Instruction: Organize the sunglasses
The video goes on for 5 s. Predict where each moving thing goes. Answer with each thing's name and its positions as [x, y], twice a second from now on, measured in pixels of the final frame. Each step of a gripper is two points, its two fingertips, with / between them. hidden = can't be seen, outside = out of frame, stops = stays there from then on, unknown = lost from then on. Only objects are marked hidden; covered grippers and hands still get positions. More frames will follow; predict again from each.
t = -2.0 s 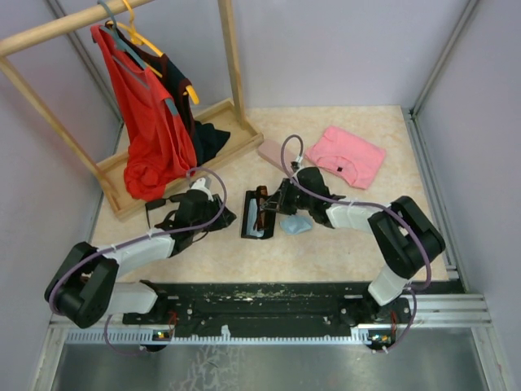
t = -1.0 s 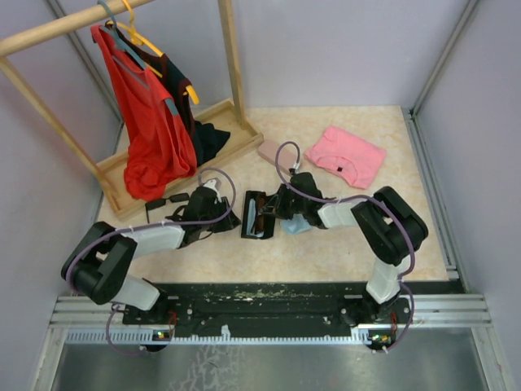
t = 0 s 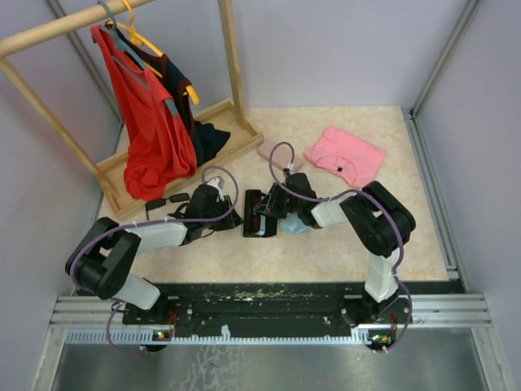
robot's left gripper: [237, 222]/[243, 221] [237, 222]/[242, 221] [237, 222]/[242, 221] [237, 222]/[241, 222] [239, 221]/[242, 220] [243, 219]/[246, 218] [247, 218]/[249, 218] stops
robot's right gripper: [254, 210]/[257, 212] [257, 208]/[262, 210] [261, 207]/[267, 209] [267, 206]/[273, 208] [273, 203]/[273, 203] [271, 209]/[271, 209] [269, 211]/[269, 211] [267, 211]/[268, 211] stops

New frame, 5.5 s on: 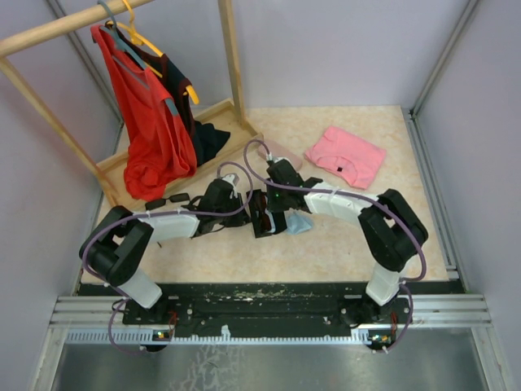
robot's right gripper: [268, 207]/[270, 207] [270, 200]/[270, 200] [269, 208]/[269, 208] [269, 210]/[269, 210] [268, 210]/[268, 210] [267, 210]/[267, 210] [266, 211]/[266, 211] [264, 213]/[264, 213] [263, 213]/[264, 213] [274, 198]/[274, 198] [297, 203]/[301, 202]

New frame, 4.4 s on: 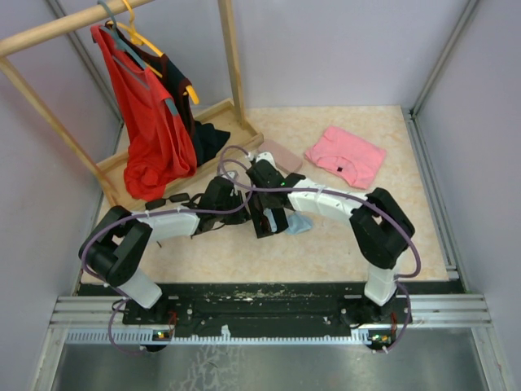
black glasses case: [267, 213] [267, 213] [267, 213] [265, 212] [261, 212] [259, 213] [258, 213] [258, 213] [258, 213] [258, 213] [256, 209]
robot's left gripper: [248, 217]/[250, 217] [248, 217]/[250, 217] [247, 217]/[250, 217] [248, 217]/[250, 217] [248, 217]/[250, 217] [248, 217]/[250, 217] [247, 217]/[249, 217] [234, 203]/[237, 203] [228, 205]/[231, 205] [216, 200]/[220, 200] [204, 205]/[208, 203]
robot's right gripper: [270, 200]/[270, 200] [297, 202]/[301, 201] [287, 204]/[288, 204] [278, 206]/[279, 206] [268, 211]/[272, 210] [262, 216]/[269, 215] [259, 216]/[266, 214] [258, 210]/[271, 206] [267, 229]/[284, 217] [266, 240]/[277, 228] [260, 233]/[268, 225]

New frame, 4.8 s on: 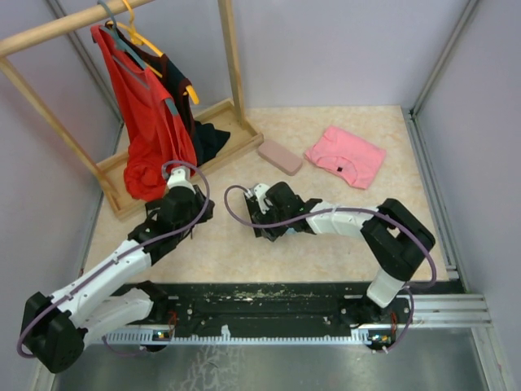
black glasses case: [258, 213] [251, 200] [246, 191] stops
pink glasses case: [280, 157] [280, 157] [280, 157] [280, 157] [280, 157] [280, 159] [281, 157] [285, 177] [281, 216] [272, 236] [266, 240]
robot's left gripper: [208, 203]/[212, 202] [202, 206]/[207, 204] [196, 207]/[204, 204] [196, 208]/[206, 205] [196, 210]/[208, 207] [196, 210]/[208, 207] [196, 211]/[207, 208] [197, 208]/[209, 205] [202, 209]/[213, 206] [201, 211]/[211, 207] [199, 212]/[210, 209]
robot's right gripper: [264, 235]/[271, 227] [247, 220]/[256, 210] [249, 211]/[263, 195] [268, 168]/[285, 152] [271, 160]/[285, 144] [271, 164]/[281, 152] [273, 166]/[284, 156] [277, 166]/[292, 161] [270, 219]/[286, 218] [265, 236]/[285, 235] [256, 238]/[276, 236]

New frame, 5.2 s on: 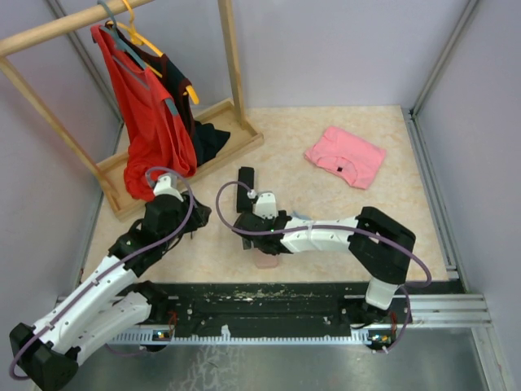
pink glasses case: [265, 241] [265, 241] [265, 241] [264, 241] [264, 241] [262, 235] [258, 200] [277, 185] [287, 196] [290, 196] [293, 196]
robot's left gripper: [197, 212]/[209, 209] [201, 212]/[217, 208] [247, 231]/[271, 232] [253, 240]/[278, 240] [252, 240]/[277, 240] [253, 240]/[274, 240] [248, 198]/[269, 200] [268, 175]/[278, 192] [281, 186]/[285, 210] [288, 186]/[290, 211] [287, 185]/[291, 208]
robot's right gripper: [251, 238]/[276, 235] [279, 197]/[304, 202] [304, 211]/[326, 218] [303, 218]/[324, 223] [302, 219]/[324, 223] [302, 219]/[324, 223] [304, 198]/[323, 199] [294, 196]/[300, 171] [301, 202]/[297, 169] [296, 208]/[290, 179] [293, 203]/[290, 180]

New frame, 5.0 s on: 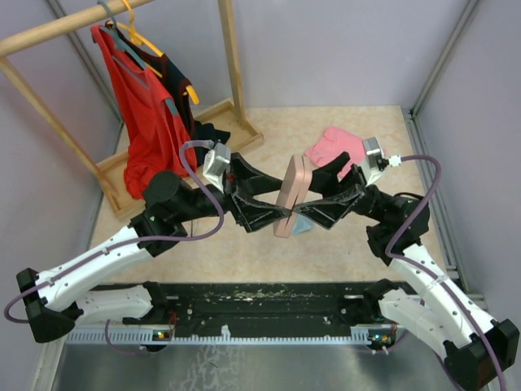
pink glasses case: [293, 195] [291, 169] [285, 171] [277, 191] [274, 203] [272, 192] [269, 178] [268, 185] [275, 194] [278, 202] [278, 204]
robot's left gripper: [287, 184]/[291, 207] [271, 162]/[289, 178] [264, 163]/[283, 178] [256, 179]/[266, 201] [254, 187]/[263, 215] [252, 179]/[263, 208] [248, 167]/[260, 185] [249, 174]/[266, 198] [262, 188]/[270, 205] [269, 197]/[273, 211] [270, 199]/[272, 213]
robot's right gripper: [292, 202]/[290, 179] [292, 172]/[306, 165] [300, 180]/[322, 169] [357, 170]/[385, 167] [346, 176]/[373, 175] [340, 179]/[366, 176] [340, 179]/[366, 177] [331, 176]/[352, 177] [307, 173]/[323, 178] [290, 176]/[304, 173] [291, 192]/[301, 187]

